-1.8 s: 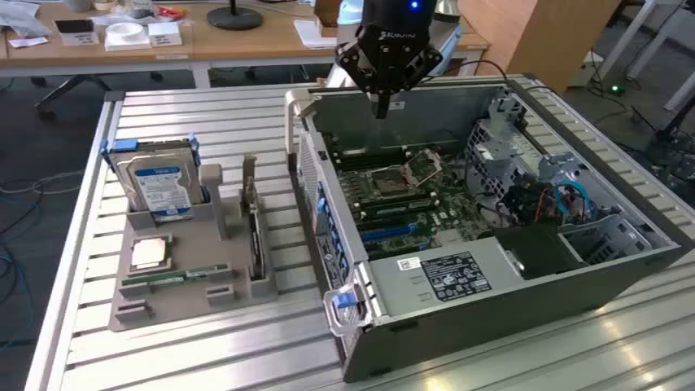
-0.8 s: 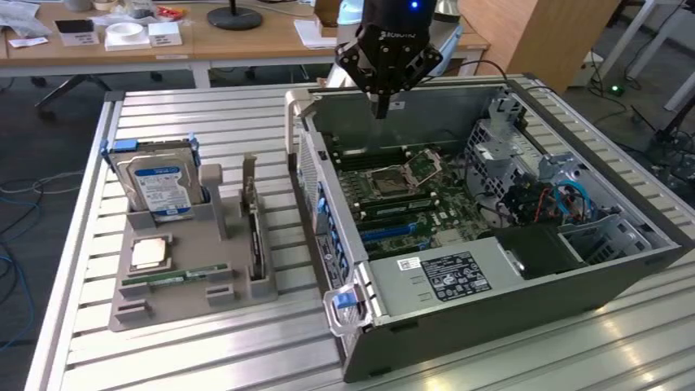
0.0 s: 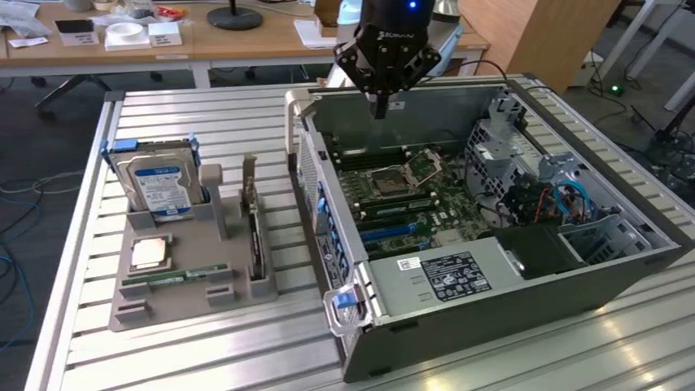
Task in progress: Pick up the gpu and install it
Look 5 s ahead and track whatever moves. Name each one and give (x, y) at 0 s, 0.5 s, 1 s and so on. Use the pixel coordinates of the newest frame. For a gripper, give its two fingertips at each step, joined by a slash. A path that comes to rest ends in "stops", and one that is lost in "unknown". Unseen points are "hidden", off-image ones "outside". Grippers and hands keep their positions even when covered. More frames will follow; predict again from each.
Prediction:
gripper: (376, 115)/(376, 115) (370, 115)/(370, 115) (363, 116)/(363, 116) (356, 117)/(356, 117) (349, 117)/(349, 117) (341, 118)/(341, 118) (334, 119)/(333, 119) (327, 119)/(326, 119) (320, 120)/(320, 120) (313, 121)/(313, 121) (307, 121)/(306, 121)

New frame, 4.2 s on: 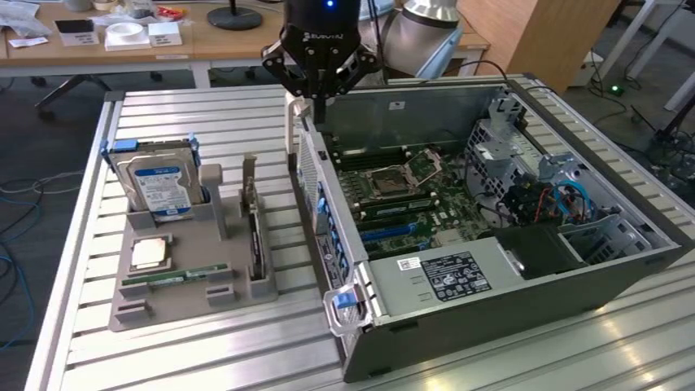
gripper: (317, 120)/(317, 120) (311, 121)/(310, 121) (305, 121)/(304, 121) (299, 122)/(299, 122) (295, 122)/(295, 122) (292, 123)/(292, 123) (289, 123)/(289, 123) (288, 123)/(288, 123) (286, 123)/(286, 123) (283, 123)/(282, 123) (280, 124)/(280, 124)

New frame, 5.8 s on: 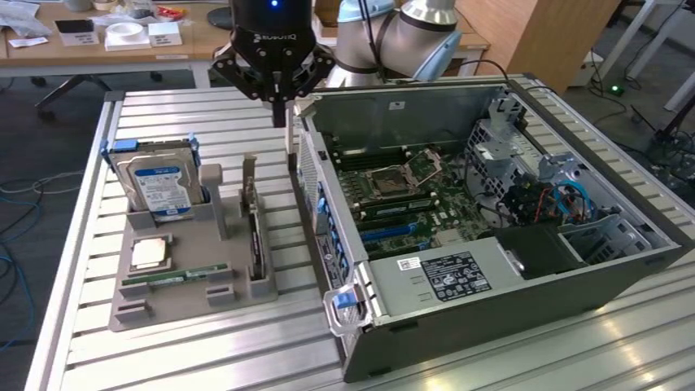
gripper: (279, 124)/(278, 124) (276, 124)/(276, 124) (273, 124)/(272, 124) (272, 124)/(272, 124) (270, 124)/(270, 124) (268, 125)/(267, 125) (266, 125)/(265, 125) (263, 127)/(263, 127) (261, 129)/(261, 129) (256, 132)/(256, 132) (254, 136)/(253, 136)

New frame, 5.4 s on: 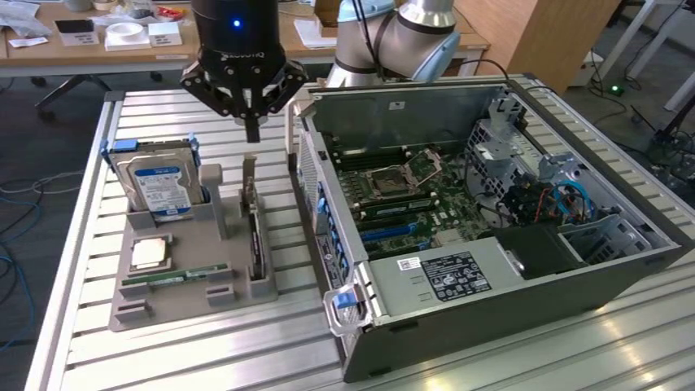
gripper: (253, 139)/(253, 139) (253, 140)/(252, 141) (253, 141)/(252, 141) (253, 144)/(253, 144) (254, 148)/(253, 148) (254, 153)/(254, 153) (255, 157)/(254, 157) (254, 158)/(254, 158) (251, 160)/(251, 160) (251, 164)/(250, 164) (251, 170)/(251, 170)

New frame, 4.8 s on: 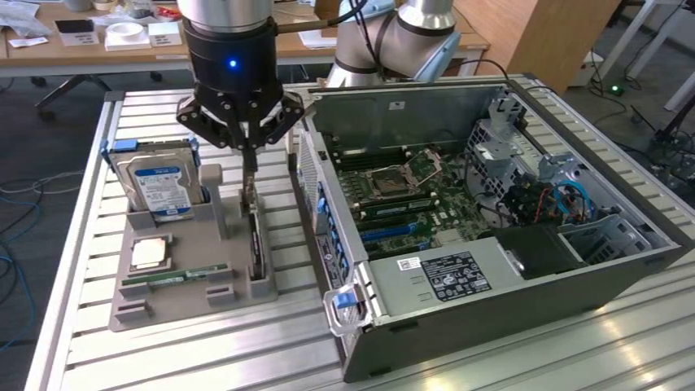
gripper: (251, 168)/(251, 168) (251, 174)/(251, 174) (251, 179)/(251, 179) (245, 181)/(245, 181) (243, 182)/(242, 182) (243, 185)/(242, 185) (243, 185)/(242, 185) (243, 185)/(242, 185) (246, 185)/(239, 185) (254, 184)/(231, 186) (257, 183)/(228, 186)

